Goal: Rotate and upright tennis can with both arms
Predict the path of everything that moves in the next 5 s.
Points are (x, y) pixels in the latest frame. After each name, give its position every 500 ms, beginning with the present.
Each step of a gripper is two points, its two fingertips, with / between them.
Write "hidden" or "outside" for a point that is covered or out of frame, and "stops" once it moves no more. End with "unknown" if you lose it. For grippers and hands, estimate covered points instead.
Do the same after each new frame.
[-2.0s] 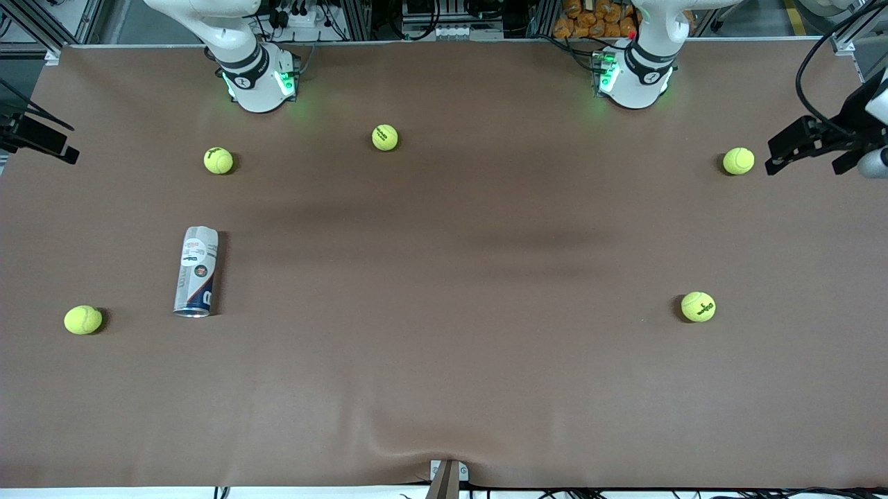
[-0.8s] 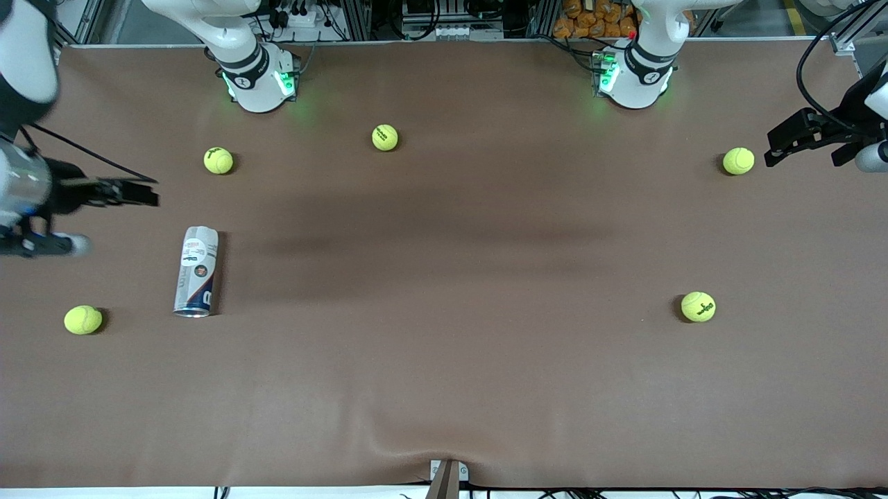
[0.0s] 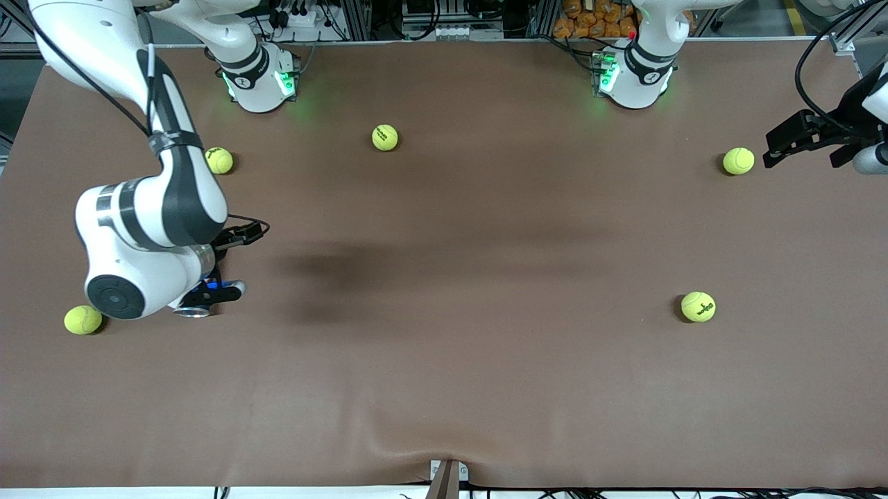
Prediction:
white and blue tennis ball can: (197, 272) (197, 272) (197, 272) (194, 271) (193, 270) (197, 274) (232, 287) (351, 296) (399, 298) (408, 305) (412, 323)
robot's left gripper: (767, 163)/(829, 162) (768, 167)/(829, 166) (767, 170)/(829, 169) (767, 173)/(828, 171) (766, 173)/(827, 172) (765, 174)/(826, 172) (765, 175)/(825, 174) (763, 178)/(823, 177) (759, 185)/(818, 184) (738, 196)/(792, 196) (671, 233)/(710, 235)
robot's right gripper: (214, 232)/(255, 226) (192, 249)/(232, 241) (179, 274)/(214, 264) (175, 281)/(209, 270) (180, 286)/(212, 272) (183, 284)/(207, 273) (220, 301)/(235, 290) (345, 327)/(356, 302) (408, 315)/(407, 287) (407, 318)/(406, 283) (359, 324)/(371, 286)

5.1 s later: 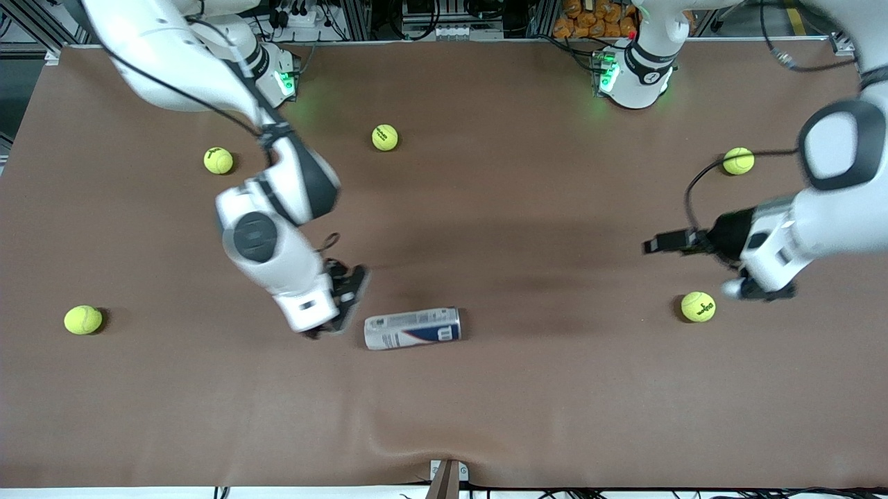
white and blue tennis ball can: (412, 328) (415, 352) (415, 351) (415, 348) (413, 333) (412, 323) (413, 334) (413, 339) (416, 334) (431, 327) (451, 303)
robot's left gripper: (647, 248)/(682, 249) (567, 294)/(592, 289) (532, 325)/(551, 319) (508, 338)/(522, 338) (484, 338)/(496, 346) (472, 336)/(484, 345) (460, 327)/(470, 334) (444, 319)/(453, 325) (445, 325)/(446, 326) (462, 332)/(462, 332) (473, 299)/(474, 300)
robot's right gripper: (331, 329)/(348, 290) (209, 311)/(240, 277) (107, 251)/(149, 232) (66, 171)/(118, 171) (42, 155)/(97, 160) (26, 149)/(82, 154) (17, 143)/(75, 149) stops

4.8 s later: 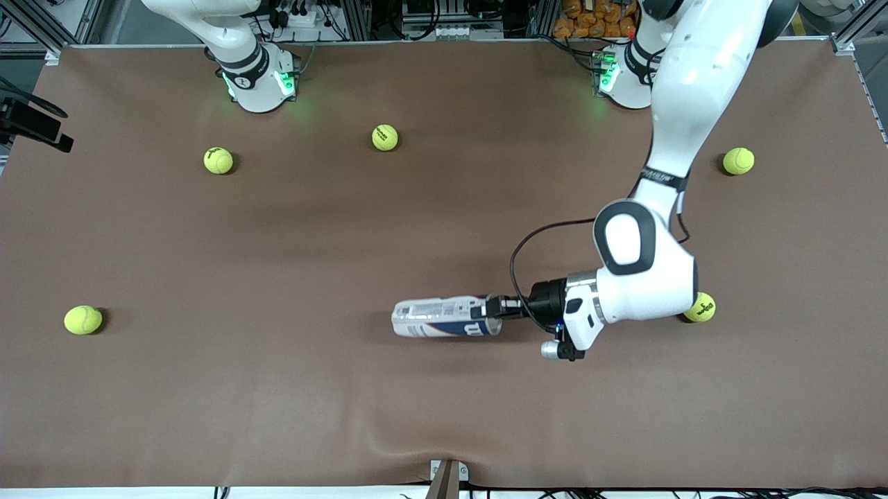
white and blue tennis ball can: (447, 317) (460, 277) (452, 238) (465, 225) (474, 217) (478, 216) (483, 215) stops
robot's left gripper: (471, 313)/(473, 313) (471, 273)/(473, 273) (447, 228)/(449, 228) (458, 218)/(460, 217) (449, 220)/(462, 217) (435, 207)/(480, 200) (528, 210)/(578, 196) (650, 200)/(706, 191) (717, 196)/(775, 189) (755, 188)/(815, 184) (765, 180)/(825, 175)

